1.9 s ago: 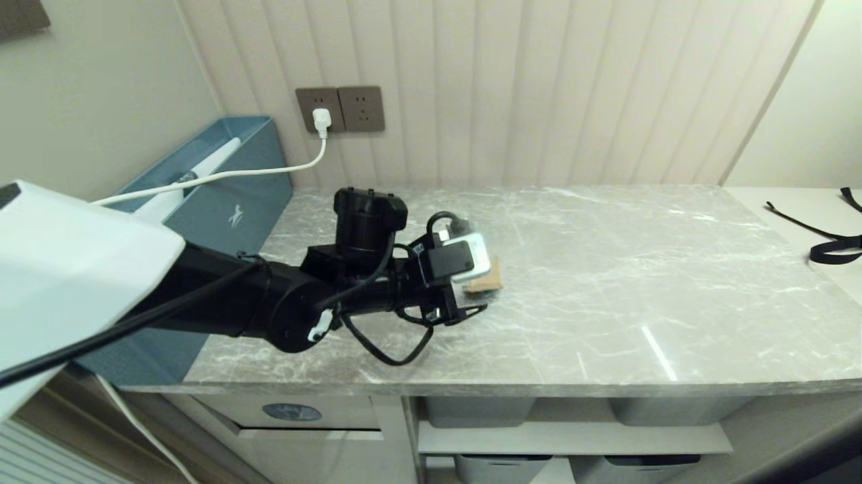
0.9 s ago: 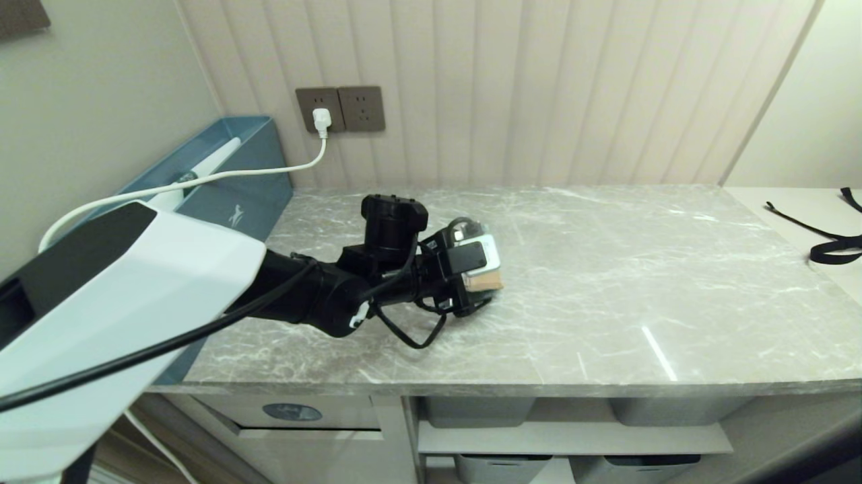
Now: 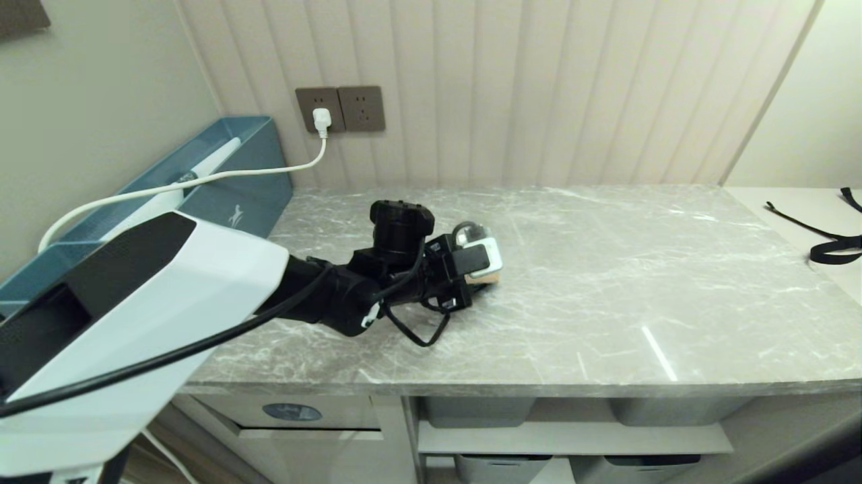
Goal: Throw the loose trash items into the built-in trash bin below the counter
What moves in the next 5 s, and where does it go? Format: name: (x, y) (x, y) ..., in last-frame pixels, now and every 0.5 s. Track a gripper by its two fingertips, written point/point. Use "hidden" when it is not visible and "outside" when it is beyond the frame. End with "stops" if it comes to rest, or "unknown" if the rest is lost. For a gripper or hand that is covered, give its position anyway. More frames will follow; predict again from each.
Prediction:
teal and brown cardboard scrap: (480, 276) (477, 274) (413, 225) (264, 253) (171, 328) (134, 378) (98, 411) (63, 445) (89, 427) (147, 384) (204, 342)
trash bin flap with blue label: (292, 410) (292, 410) (292, 410) (292, 409) (283, 396) (264, 370) (241, 340) (219, 310) (211, 296) (211, 290) (210, 284)
robot's left gripper: (496, 254)/(504, 286) (497, 283)/(498, 284) (478, 228)/(479, 230) (268, 229)/(269, 230) (161, 340)/(163, 340) (118, 348)/(120, 348) outside outside outside (146, 360)/(148, 361) (223, 328)/(225, 330)

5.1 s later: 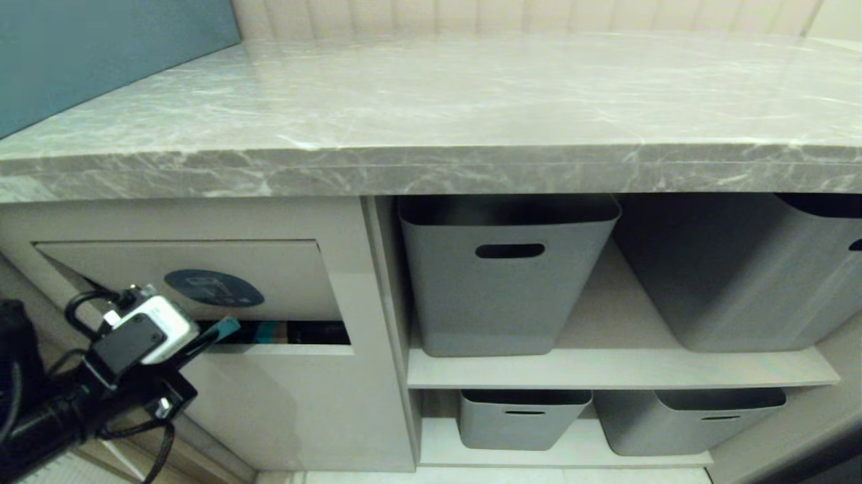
teal and brown cardboard scrap: (211, 336) (225, 301) (245, 299) (267, 328) hidden hidden hidden hidden hidden hidden hidden
trash bin flap with blue label: (210, 284) (213, 273) (214, 258) (213, 249) (207, 278) (205, 294) stops
robot's left gripper: (226, 329)/(228, 330) (235, 291)/(237, 292) (241, 271)/(251, 286) (229, 252)/(261, 295) (209, 285)/(252, 342) (163, 325)/(203, 356) (75, 466)/(78, 466) outside outside outside outside

